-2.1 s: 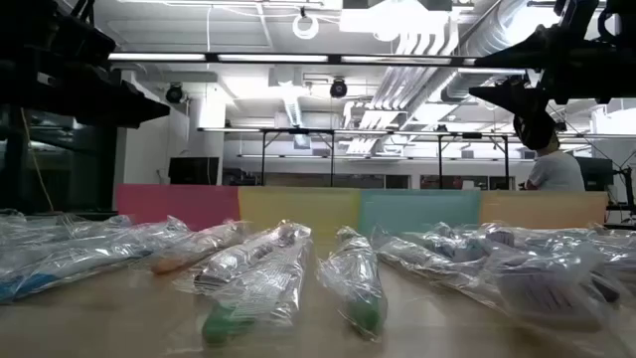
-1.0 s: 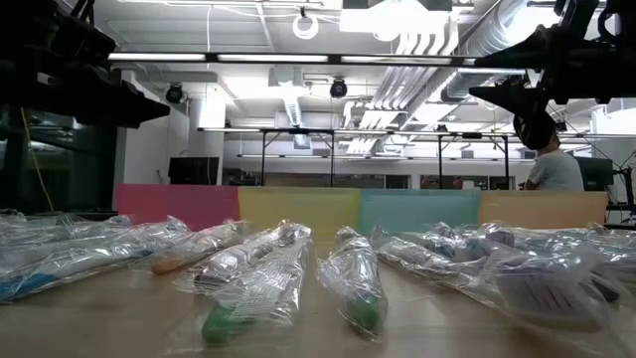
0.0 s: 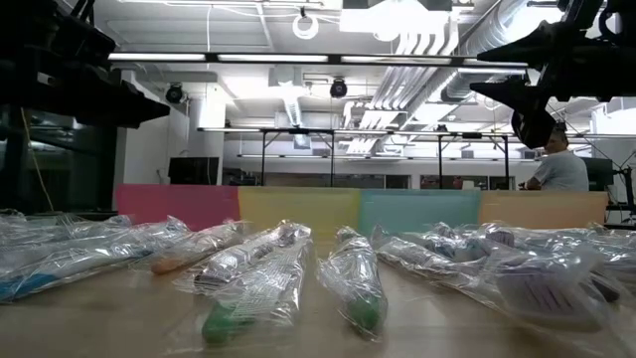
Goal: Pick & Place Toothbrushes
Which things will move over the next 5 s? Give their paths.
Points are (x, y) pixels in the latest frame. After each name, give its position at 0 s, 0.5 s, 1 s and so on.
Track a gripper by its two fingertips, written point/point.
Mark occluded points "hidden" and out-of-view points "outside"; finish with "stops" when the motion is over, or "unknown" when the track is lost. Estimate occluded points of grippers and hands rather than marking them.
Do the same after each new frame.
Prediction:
wrapped pale toothbrush: (618, 234) (618, 234) (618, 234) (618, 234) (618, 234) (618, 234) (622, 234) (587, 195) (552, 156) hidden hidden
robot's right gripper: (475, 61)/(470, 87) (468, 46)/(464, 72) (452, 67)/(464, 89) (579, 165)/(618, 167) (625, 219)/outside outside outside (619, 197)/(620, 197) (543, 146)/(544, 146) (525, 166)/(525, 166) (527, 195)/(528, 195)

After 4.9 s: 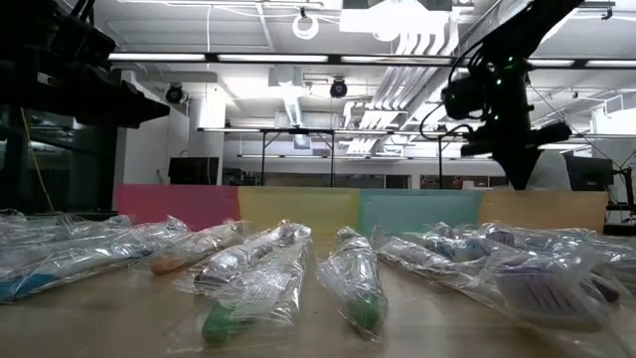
wrapped green toothbrush: (500, 238) (500, 238) (500, 238) (500, 238) (500, 238) (500, 238) (500, 238) (500, 238) (500, 238) (507, 238) (519, 200)
robot's right gripper: (525, 191)/(526, 190) (532, 198)/(534, 197) (532, 191)/(549, 187) (527, 163)/(548, 161) (533, 148)/(559, 150) (512, 130)/(536, 142) (499, 208)/(524, 210) (439, 210)/(461, 213) (440, 239)/(462, 239) (459, 240)/(461, 240) (476, 179)/(478, 180)

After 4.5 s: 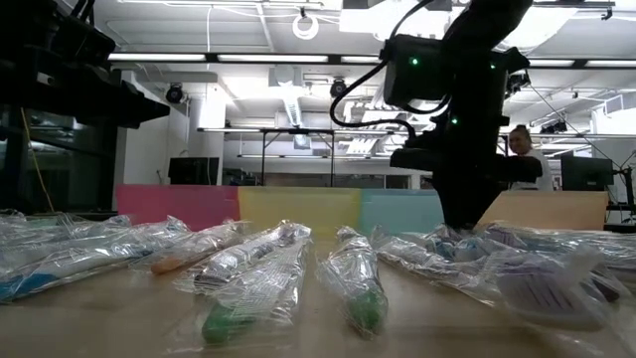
wrapped green toothbrush: (507, 238) (519, 200) (531, 162) (524, 146) (511, 153) (515, 184) hidden hidden hidden hidden hidden
robot's right gripper: (459, 240)/(461, 240) (476, 179)/(478, 180) (498, 143)/(500, 144) (483, 146)/(484, 147) (481, 149)/(483, 149) (485, 183)/(487, 182) (493, 199)/(503, 197) (488, 172)/(506, 173) (491, 142)/(513, 146) (510, 159)/(538, 161) (529, 212)/(553, 209)

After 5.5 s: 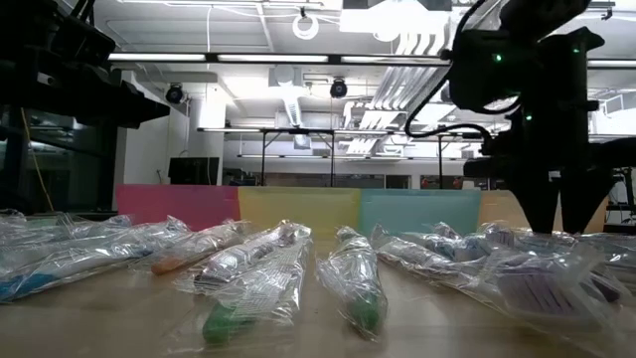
wrapped dark toothbrush: (555, 242) (555, 242) (529, 201) (481, 137) (427, 147) (420, 177) (435, 185) hidden hidden hidden hidden
robot's right gripper: (549, 243)/(574, 239) (557, 245)/(562, 244) (530, 188)/(532, 189) (464, 141)/(465, 142) (426, 150)/(427, 150) (410, 177)/(412, 178) (422, 186)/(427, 187) (424, 186)/(430, 187) (457, 169)/(463, 170) (545, 158)/(576, 160) outside

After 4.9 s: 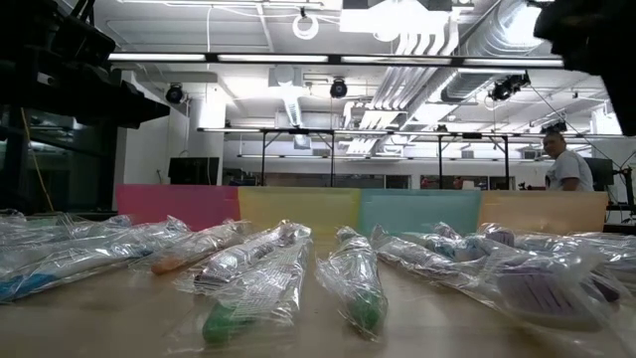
wrapped purple toothbrush: hidden hidden hidden hidden hidden hidden hidden hidden (632, 193) (569, 167) (461, 130)
robot's right gripper: (634, 135)/outside outside outside outside outside outside outside outside outside (529, 135)/(531, 136) (401, 92)/(402, 92)

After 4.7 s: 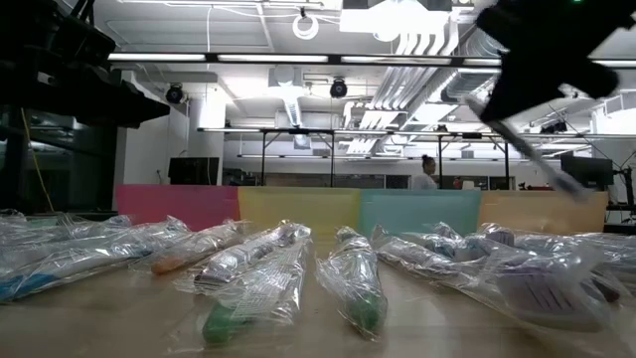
wrapped purple toothbrush: (527, 149) (418, 117) (309, 86) (296, 85) (297, 87) (285, 104) (273, 122) (235, 140) (207, 174) hidden hidden
robot's left gripper: (165, 117)/(152, 113) (170, 106)/(159, 102) (205, 83)/(201, 81) (268, 89)/(265, 86) (308, 95)/(306, 92) (307, 94)/(307, 93) (288, 127)/(288, 126) (229, 150)/(229, 151) (212, 176)/(210, 178) (213, 179)/(204, 184) (211, 169)/(200, 181)
robot's right gripper: (479, 118)/(480, 119) (364, 67)/(365, 68) (301, 50)/(301, 50) (296, 51)/(297, 52) (296, 52)/(296, 52) (296, 56)/(297, 57) (322, 57)/(333, 69) (348, 88)/(362, 94) (353, 97)/(366, 102) (357, 103)/(370, 109) (402, 110)/(420, 120)

